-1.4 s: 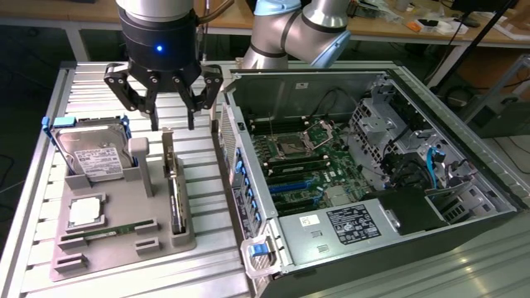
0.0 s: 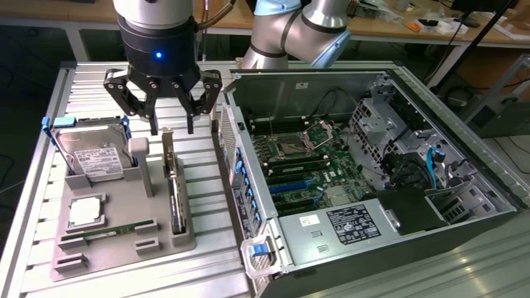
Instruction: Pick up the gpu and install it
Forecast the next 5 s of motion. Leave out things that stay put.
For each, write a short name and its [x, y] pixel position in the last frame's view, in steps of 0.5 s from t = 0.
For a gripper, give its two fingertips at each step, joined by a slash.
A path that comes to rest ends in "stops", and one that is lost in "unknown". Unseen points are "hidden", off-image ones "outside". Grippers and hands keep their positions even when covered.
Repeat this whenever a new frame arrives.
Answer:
gripper: [189, 129]/[157, 131] [189, 132]/[157, 133] [189, 135]/[157, 136] [189, 138]/[157, 139] [189, 140]/[157, 142] [189, 143]/[157, 144] [189, 145]/[157, 147] [189, 147]/[156, 149] [189, 149]/[156, 151] stops

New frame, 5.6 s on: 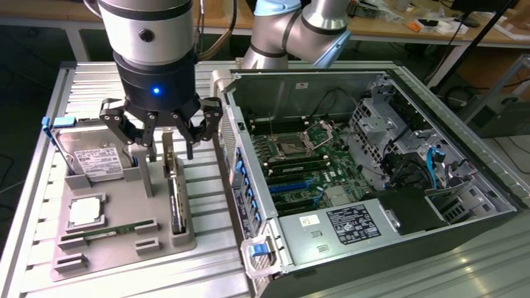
gripper: [189, 154]/[156, 156] [189, 156]/[156, 158] [189, 158]/[156, 160] [188, 166]/[156, 168] [186, 172]/[156, 175] [186, 174]/[156, 176] [186, 175]/[156, 178] [186, 176]/[156, 179] stops

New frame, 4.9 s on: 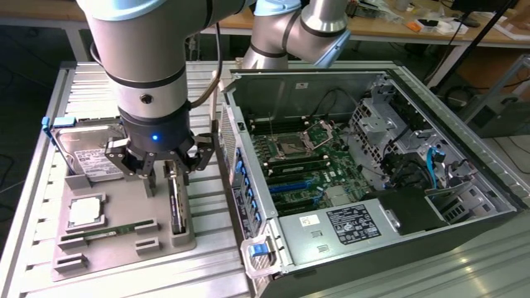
gripper: [185, 180]/[155, 183] [185, 182]/[155, 185] [185, 183]/[156, 186] [185, 185]/[156, 187] [185, 187]/[156, 189] [186, 187]/[157, 191] [187, 189]/[158, 192] stops

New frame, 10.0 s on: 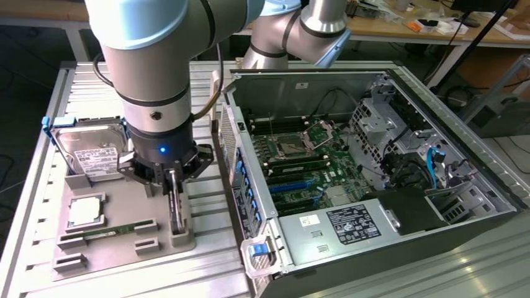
graphics card: [176, 200] [175, 199] [175, 197] [175, 196] [175, 195] [175, 195] [175, 195] [174, 192] [173, 190] stops
gripper: [179, 187]/[168, 189] [178, 185]/[168, 187] [178, 183]/[168, 185] [178, 182]/[167, 184] [178, 182]/[167, 184] [178, 182]/[167, 184] [178, 182]/[167, 183] [178, 180]/[167, 181] [178, 178]/[167, 179] stops

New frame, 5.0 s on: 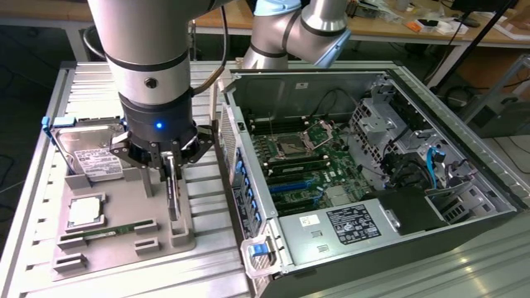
graphics card: [173, 186] [173, 184] [172, 182] [172, 181] [171, 180] [171, 180] [171, 180] [171, 178] [171, 176] [170, 173] [170, 170]
gripper: [177, 174]/[166, 175] [177, 172]/[166, 174] [177, 170]/[165, 172] [177, 169]/[165, 171] [176, 168]/[165, 169] [176, 168]/[165, 169] [176, 168]/[165, 169] [176, 167]/[165, 168] [176, 165]/[164, 166] [176, 161]/[164, 163] [176, 159]/[163, 160]

